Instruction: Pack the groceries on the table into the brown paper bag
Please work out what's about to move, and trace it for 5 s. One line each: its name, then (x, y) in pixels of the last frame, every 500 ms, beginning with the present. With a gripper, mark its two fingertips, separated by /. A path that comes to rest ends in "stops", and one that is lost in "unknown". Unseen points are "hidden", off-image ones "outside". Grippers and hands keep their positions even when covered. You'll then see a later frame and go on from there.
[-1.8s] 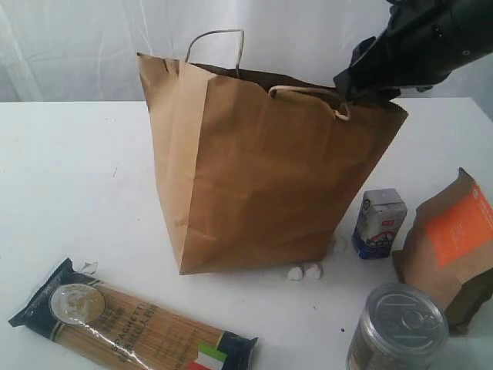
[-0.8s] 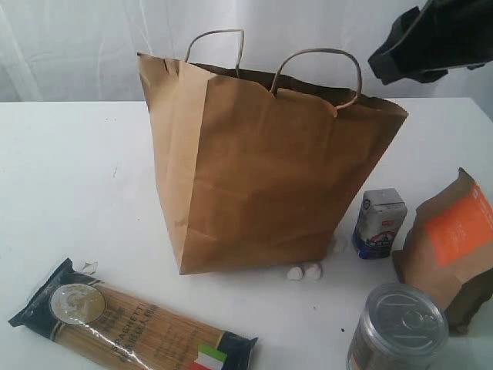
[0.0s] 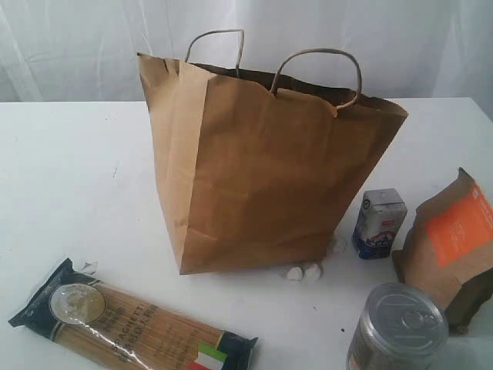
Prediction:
robot's left gripper: outside outside outside outside outside outside outside outside outside outside (96, 123)/(123, 171)
robot's right gripper: outside (457, 276)/outside (402, 313)/(452, 277) (370, 334)/(422, 290) (363, 343)/(409, 293) (369, 368)/(413, 320) (360, 355)/(403, 312) (360, 355)/(403, 313) (362, 360)/(407, 320) (361, 360)/(407, 320) (358, 355)/(404, 316)

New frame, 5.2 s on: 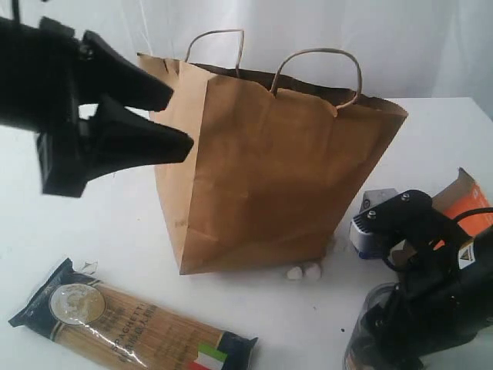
brown paper bag with handles: (258, 166) (258, 166) (258, 166) (262, 173) (260, 183) (253, 193) (247, 203) (242, 205) (243, 206) (243, 207) (247, 210)
clear jar with silver lid: (393, 339) (389, 338) (388, 338) (388, 338) (397, 300) (411, 236) (425, 173) (439, 85) (365, 57) (300, 68) (265, 107)
small white lump: (295, 274) (295, 274) (295, 274) (296, 275) (296, 283) (297, 296) (298, 309) (300, 310) (301, 310) (301, 311) (301, 317)
small white lump: (313, 272) (313, 272) (313, 272) (313, 273) (314, 280) (317, 291) (319, 302) (320, 306) stops
robot's left gripper: (167, 98)/(193, 143) (233, 44)/(252, 95) (247, 64)/(263, 112) (252, 126)/(254, 132) (240, 124)/(241, 127) (237, 142)/(238, 145) (229, 147)/(229, 150) (228, 146)/(228, 149) (227, 146)/(228, 149) (227, 146)/(228, 149) (226, 152)/(226, 155)
robot's right gripper: (357, 354)/(403, 316) (352, 349)/(399, 313) (352, 347)/(398, 312) (352, 349)/(398, 312) (352, 348)/(398, 311) (356, 360)/(402, 322) (403, 233)/(458, 192) (411, 54)/(481, 16) (327, 20)/outside (265, 32)/(320, 1) (220, 92)/(267, 50)

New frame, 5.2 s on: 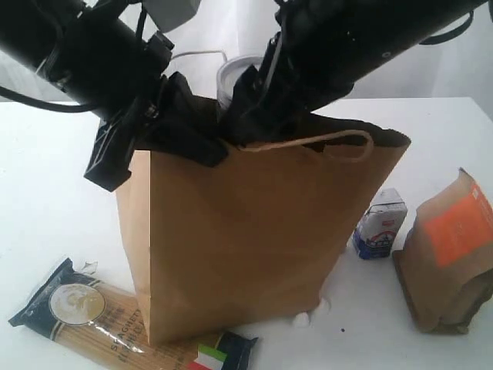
brown paper bag with handles: (249, 211) (235, 202) (252, 218) (256, 221) (258, 221) (240, 215) (239, 217) (246, 227) (249, 230) (247, 223) (243, 212)
clear jar with silver lid: (254, 126) (277, 113) (248, 137) (246, 143) (246, 145) hidden hidden hidden hidden hidden hidden
small white lump: (301, 319) (300, 322) (300, 329) (300, 336) (300, 340) (300, 352) stops
small white lump: (320, 306) (320, 306) (328, 321) (329, 322) (328, 323) (336, 318) stops
robot's left gripper: (224, 152)/(225, 155) (232, 144)/(232, 147) (231, 154)/(231, 157) (229, 158)/(229, 162) (228, 161)/(228, 165) (233, 147)/(233, 150) (233, 150)/(233, 153) (233, 180)/(233, 183) (233, 186)/(233, 190) (224, 183)/(224, 187) (214, 164)/(214, 168)
robot's right gripper: (224, 133)/(264, 91) (251, 105)/(294, 64) (214, 141)/(255, 103) (217, 151)/(256, 113) (219, 145)/(260, 105) (213, 140)/(261, 100) (215, 96)/(269, 56) (278, 67)/(336, 20) (271, 123)/(312, 77) (270, 125)/(273, 121) (282, 88)/(282, 88)

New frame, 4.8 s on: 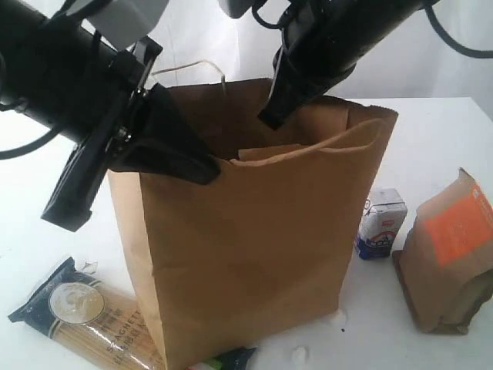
brown paper bag with handles: (243, 212) (242, 212) (241, 212) (240, 213) (240, 214) (240, 215) (240, 214) (240, 214) (243, 216) (239, 205) (237, 197)
robot's left gripper: (217, 168)/(217, 172) (210, 154)/(210, 158) (209, 152)/(209, 156) (209, 152)/(209, 156) (208, 155)/(208, 159) (208, 155)/(208, 159) (208, 156)/(208, 160) (208, 156)/(208, 160) (208, 157)/(208, 161) (204, 146)/(204, 150) (196, 107)/(196, 111)
robot's right gripper: (280, 92)/(280, 92) (283, 50)/(283, 50) (289, 55)/(293, 50) (262, 90)/(288, 51) (262, 95)/(281, 50) (262, 86)/(291, 25) (272, 82)/(304, 20) (258, 109)/(283, 51) (255, 136)/(267, 100) (271, 88)/(272, 88) (277, 51)/(277, 50)

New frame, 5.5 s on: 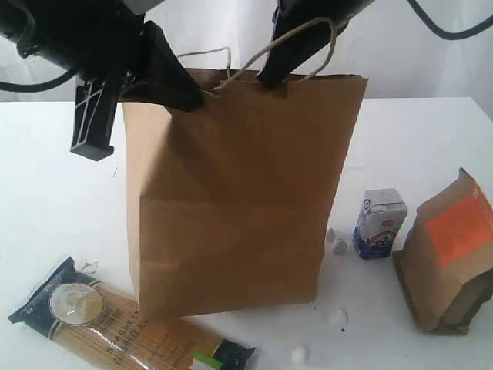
brown paper bag with handles: (235, 189) (239, 203) (242, 216) (245, 227) (243, 225) stops
robot's left gripper: (201, 97)/(201, 101) (194, 130)/(193, 134) (190, 174)/(190, 178) (157, 156)/(151, 197) (130, 132)/(124, 201) (26, 87)/(22, 173) outside outside outside stops
robot's right gripper: (282, 42)/(282, 42) (258, 84)/(288, 44) (284, 42)/outside (297, 58)/(338, 17) (320, 58)/(364, 17) (408, 86)/(463, 44) (403, 206)/(456, 173) (393, 217)/(446, 189) (407, 241)/(462, 219) (382, 207)/(437, 188) (381, 209)/(433, 193)

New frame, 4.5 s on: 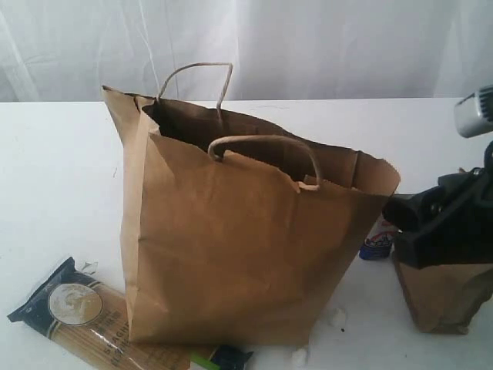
robot's left gripper: outside outside outside outside (2, 326)/(5, 328) (9, 337)/(11, 339) stops
robot's right gripper: (382, 207)/(437, 188) (381, 209)/(433, 193) (423, 241)/(477, 227) (394, 221)/(446, 213) (423, 252)/(475, 237) (389, 204)/(440, 189) (391, 222)/(435, 198) (379, 220)/(424, 201) (406, 191)/(459, 174) (472, 195)/outside (470, 201)/outside

